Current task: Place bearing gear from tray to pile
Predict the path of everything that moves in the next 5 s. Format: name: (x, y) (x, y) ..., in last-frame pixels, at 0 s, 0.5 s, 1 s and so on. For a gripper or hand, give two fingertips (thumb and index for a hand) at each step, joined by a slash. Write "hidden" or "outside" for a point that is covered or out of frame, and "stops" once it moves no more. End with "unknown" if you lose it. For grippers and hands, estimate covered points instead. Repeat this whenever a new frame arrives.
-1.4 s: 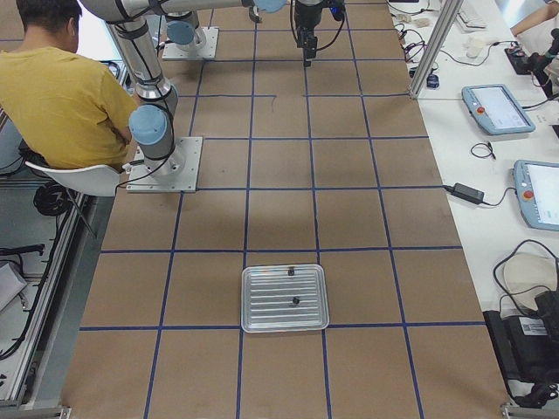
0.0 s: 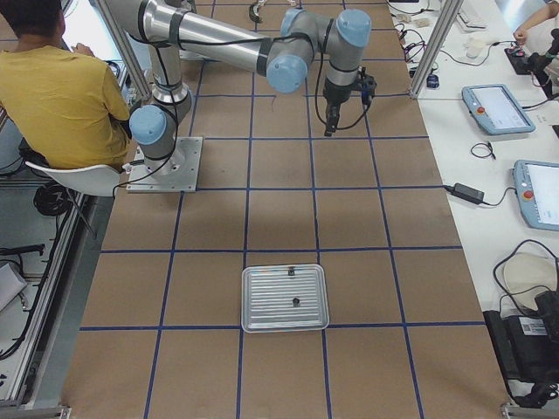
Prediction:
small black bearing gear: (296, 301) hidden hidden hidden hidden hidden hidden hidden hidden hidden (300, 82)
hand on the left: (73, 50)/(79, 44) (77, 51)/(81, 43) (80, 53)/(82, 41) (82, 54)/(84, 40) (82, 54)/(84, 41) (81, 54)/(84, 41) (81, 53)/(85, 44) (80, 53)/(85, 46) (81, 50)/(84, 42) (81, 46)/(81, 35) (81, 42)/(79, 28)
robot's right gripper: (329, 113)/(327, 134) (319, 213)/(320, 240) (296, 275)/(299, 304) (294, 285)/(297, 310) (293, 289)/(296, 307) (294, 290)/(297, 307) (295, 291)/(297, 306) (295, 295)/(296, 302) (315, 251)/(316, 258) (327, 140)/(328, 145) (303, 82)/(303, 86)

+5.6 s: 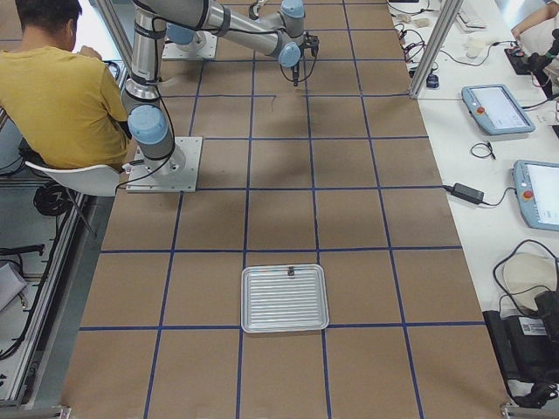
small black bearing gear: (295, 86) hidden hidden hidden (295, 86) (295, 86) (295, 86) (295, 86) (302, 67) (314, 37) hidden
robot's left gripper: outside outside (302, 20)/(301, 32) (296, 52)/(293, 64) (297, 66)/(294, 78) (297, 74)/(294, 86) (296, 78)/(293, 88) (294, 83)/(293, 87) (298, 76)/(298, 79) (312, 35)/(312, 38) (305, 6)/(305, 8)
robot's right gripper: (294, 76)/(295, 80) (320, 96)/(326, 112) (312, 171)/(327, 191) (278, 236)/(300, 253) (269, 271)/(297, 278) (272, 276)/(299, 279) (275, 274)/(302, 276) (276, 273)/(303, 276) (277, 273)/(300, 275) (283, 273)/(297, 274) (298, 258)/(305, 258)

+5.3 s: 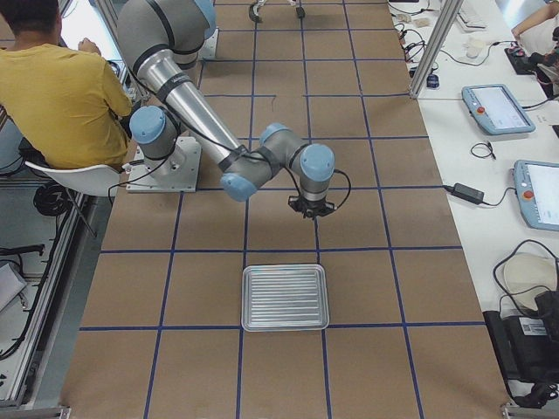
small black bearing gear: hidden hidden (304, 108) (294, 91) stops
hand on the left: (79, 47)/(86, 38) (77, 34)/(77, 24) (76, 26)/(72, 15) (77, 26)/(72, 16) outside outside outside outside outside outside outside
robot's left gripper: outside/(293, 1) (282, 1)/(283, 3) (281, 5)/(281, 6) (281, 6)/(281, 8) (284, 0)/(284, 7) (300, 5)/(302, 14) (310, 31)/(312, 42) (304, 53)/(304, 65) (298, 72)/(296, 84) (294, 81)/(290, 92) (291, 84)/(289, 95)
robot's right gripper: (306, 217)/(313, 218) (309, 142)/(314, 145) (301, 103)/(304, 107) (293, 87)/(294, 91) (305, 82)/(308, 94) (317, 67)/(322, 85) (296, 51)/(299, 70) (303, 59)/(305, 77) (304, 59)/(306, 76) (312, 61)/(313, 78) (312, 65)/(313, 83)

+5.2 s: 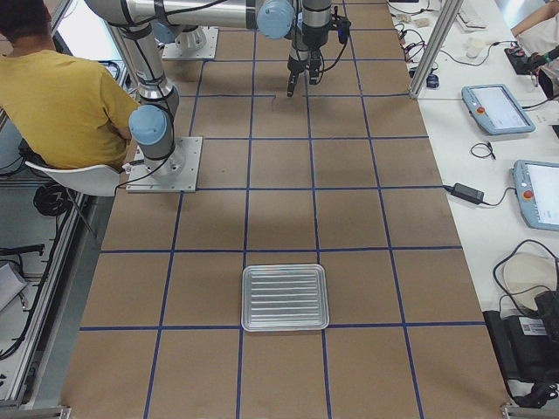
green-handled reacher tool: hidden hidden hidden hidden hidden hidden hidden hidden (109, 74) (59, 67) (17, 59)
hand on the left: outside outside outside (107, 102)/(114, 98) (108, 104)/(115, 100) (110, 106)/(117, 103) (112, 108)/(119, 106) (112, 105)/(119, 101) (107, 101)/(114, 95) (58, 78)/(56, 69) (18, 57)/(9, 48)
robot's left gripper: (291, 86)/(288, 95) (290, 90)/(289, 94) (301, 71)/(301, 74) (313, 25)/(313, 28) (301, 2)/(302, 5) outside/(286, 2) (282, 5)/(283, 7) (282, 7)/(283, 9) (282, 7)/(283, 9) (282, 5)/(283, 10) outside/(291, 4)

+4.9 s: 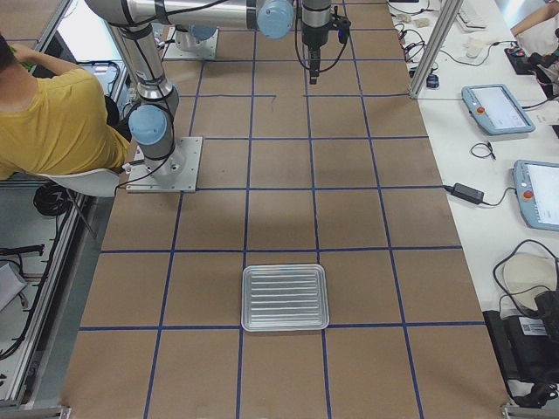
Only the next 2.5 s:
green-handled reacher tool: (17, 61) (13, 47) (14, 40) (24, 46) (29, 50) (31, 53)
hand on the left: (18, 59)/(10, 49) (15, 49)/(6, 45) (19, 44)/(10, 43) (36, 51)/(27, 47) (44, 56)/(35, 51) (46, 58)/(38, 54)
robot's left gripper: outside/(288, 6) outside outside outside outside outside

